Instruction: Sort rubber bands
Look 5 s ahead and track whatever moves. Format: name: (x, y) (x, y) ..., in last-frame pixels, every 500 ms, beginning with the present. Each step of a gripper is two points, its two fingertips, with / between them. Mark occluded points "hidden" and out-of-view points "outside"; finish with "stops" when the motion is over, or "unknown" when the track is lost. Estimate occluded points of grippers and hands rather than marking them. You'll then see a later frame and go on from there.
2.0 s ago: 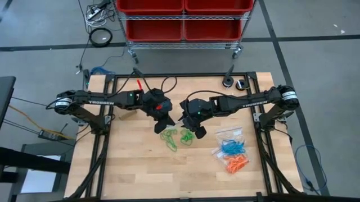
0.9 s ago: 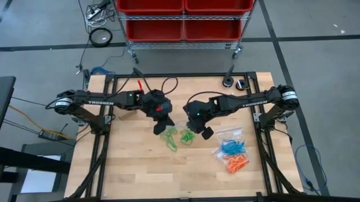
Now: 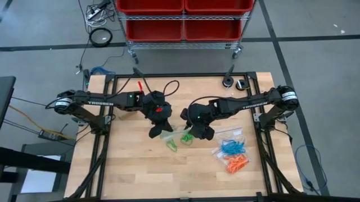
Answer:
clear zip bag: (175, 133) (173, 138) (173, 138) (174, 137) (177, 136) (179, 134) (178, 133) (176, 131) (176, 129) (177, 126) (179, 122)
robot's left gripper: (172, 131)/(172, 131) (170, 136)/(170, 136) (171, 136)/(171, 136) (174, 127)/(174, 127) (178, 124)/(178, 124) (182, 123)/(182, 123) (183, 120)/(183, 122) (179, 104)/(178, 111) (176, 101)/(175, 110) (164, 116)/(165, 125) (163, 128)/(164, 136)
robot's right gripper: (188, 133)/(185, 130) (185, 131)/(183, 130) (183, 133)/(183, 133) (184, 135)/(184, 135) (180, 135)/(180, 135) (178, 130)/(178, 130) (178, 126)/(178, 126) (181, 117)/(181, 117) (183, 125)/(183, 125) (198, 126)/(198, 126) (197, 121)/(197, 121)

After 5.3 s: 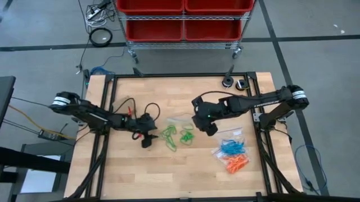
clear zip bag: (180, 120) (179, 114) (178, 114) (178, 116) (177, 119) (178, 118) (181, 124) (184, 128) stops
green rubber band: (166, 135) (168, 136) (166, 142) (165, 145) (165, 148) (165, 147) (169, 143) (170, 139) (169, 137) stops
robot's left gripper: (158, 129)/(159, 137) (163, 134)/(163, 139) (161, 147)/(161, 147) (165, 146)/(165, 146) (168, 144)/(168, 144) (167, 145)/(167, 146) (170, 143)/(169, 144) (170, 128)/(169, 131) (164, 133)/(164, 135) (162, 133)/(162, 138) (166, 132)/(166, 138)
robot's right gripper: (193, 118)/(193, 118) (190, 115)/(190, 115) (191, 116)/(191, 116) (191, 117)/(191, 117) (191, 119)/(191, 119) (191, 119)/(191, 119) (194, 122)/(194, 122) (197, 127)/(197, 127) (200, 127)/(200, 127) (198, 125)/(198, 125) (197, 125)/(197, 125)

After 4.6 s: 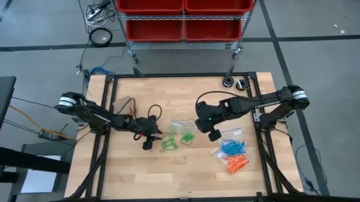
green rubber band: (168, 135) (168, 136) (168, 141) (175, 127) (182, 126) (185, 129) stops
robot's left gripper: (162, 134)/(162, 139) (166, 131)/(166, 137) (163, 139)/(163, 139) (170, 130)/(170, 130) (179, 117)/(179, 117) (181, 112)/(181, 112) (181, 113)/(181, 113) (180, 118)/(178, 122) (179, 115)/(175, 124) (179, 124)/(175, 132) (180, 123)/(175, 131)

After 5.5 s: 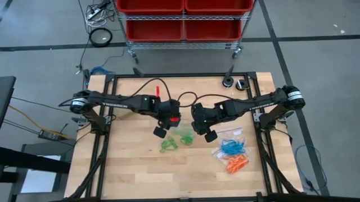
clear zip bag: (183, 128) (183, 128) (182, 127) (175, 125) (169, 124) (168, 126) (170, 125) (172, 125) (175, 125) stops
green rubber band: (182, 132) (181, 131) (181, 131) (175, 127) (170, 124) (170, 126) (171, 127) (172, 128) (174, 128) stops
robot's left gripper: (177, 120)/(175, 126) (171, 123)/(169, 126) (169, 122)/(168, 122) (163, 122)/(163, 123) (156, 120)/(156, 120) (155, 129)/(155, 129) (160, 129)/(160, 129) (157, 128)/(157, 128) (156, 128)/(156, 128) (161, 131)/(161, 131) (162, 133)/(162, 133)
robot's right gripper: (194, 126)/(194, 126) (193, 126)/(193, 126) (192, 123)/(192, 123) (197, 121)/(197, 119) (200, 126)/(199, 123) (198, 126)/(198, 123) (196, 125)/(196, 122) (188, 125)/(188, 124) (191, 125)/(191, 125) (178, 122)/(178, 122) (173, 124)/(173, 124)

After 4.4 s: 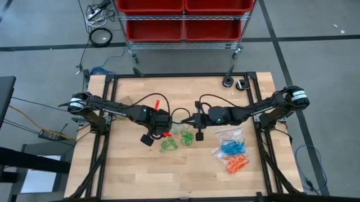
clear zip bag: (177, 127) (175, 128) (175, 128) (174, 129) (174, 130) (174, 128) (173, 126) (171, 120) (165, 118) (170, 121) (171, 121)
green rubber band: (175, 130) (175, 131) (175, 131) (174, 132) (174, 132) (175, 130) (175, 127) (173, 119) (168, 118) (172, 121) (173, 121)
green rubber band: (181, 127) hidden (177, 133) (178, 133) (178, 132) (179, 133) (181, 133) (183, 134) stops
robot's left gripper: (160, 131)/(160, 131) (162, 132)/(162, 132) (164, 133)/(164, 133) (166, 133)/(166, 133) (168, 131)/(168, 131) (171, 128)/(171, 128) (165, 126)/(165, 126) (163, 120)/(163, 120) (155, 122)/(155, 122) (160, 126)/(160, 126) (162, 126)/(162, 126)
robot's right gripper: (182, 122)/(182, 122) (172, 123)/(172, 123) (174, 128)/(174, 128) (176, 130)/(176, 130) (178, 130)/(178, 130) (178, 128)/(178, 128) (179, 124)/(179, 120) (190, 121)/(189, 116) (191, 134)/(191, 130) (186, 135)/(186, 131) (183, 133)/(183, 132)

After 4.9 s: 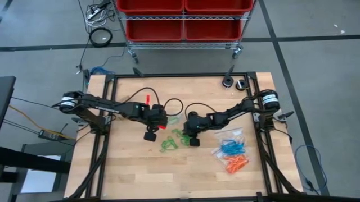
green rubber band: (186, 137) (186, 131) (189, 132) (192, 136) (195, 139) (201, 145) stops
robot's right gripper: (184, 134)/(183, 131) (182, 130)/(182, 130) (185, 128)/(185, 128) (186, 133)/(186, 133) (190, 136)/(189, 135) (190, 136)/(190, 136) (197, 138)/(196, 135) (193, 139)/(192, 135) (195, 140)/(195, 140) (181, 127)/(181, 127) (172, 122)/(172, 122)

